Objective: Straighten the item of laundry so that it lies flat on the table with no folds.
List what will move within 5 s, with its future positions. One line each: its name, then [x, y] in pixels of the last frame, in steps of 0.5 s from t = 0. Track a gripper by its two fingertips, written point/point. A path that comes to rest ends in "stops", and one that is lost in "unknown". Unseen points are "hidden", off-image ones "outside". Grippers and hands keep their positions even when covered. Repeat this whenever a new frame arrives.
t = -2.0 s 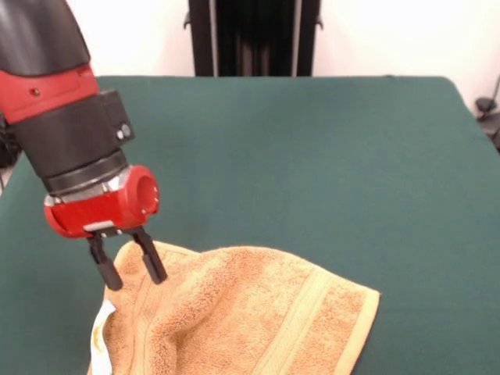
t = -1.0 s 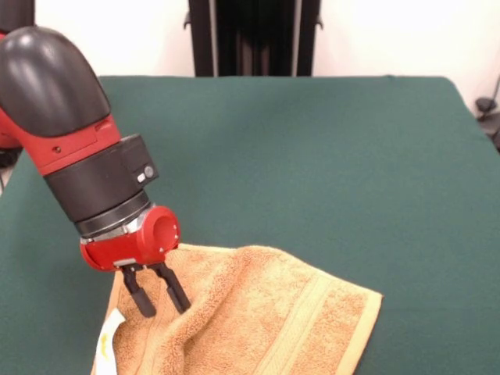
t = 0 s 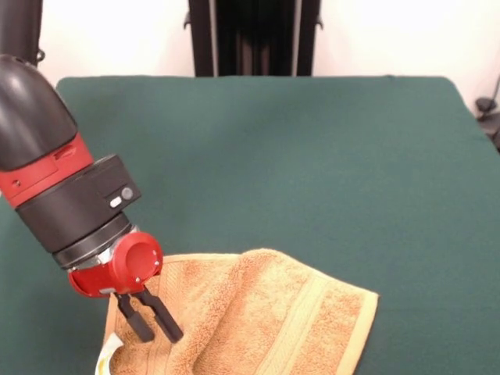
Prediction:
orange towel: [234, 324] [234, 326] [232, 326] [226, 327] [218, 328] [192, 333] [173, 337] [159, 341] [153, 343] stops
gripper: [178, 344]/[156, 344] [176, 353]/[154, 353] [175, 350]/[152, 351] [168, 355]/[142, 355] [153, 367]/[124, 368] outside outside outside outside outside outside

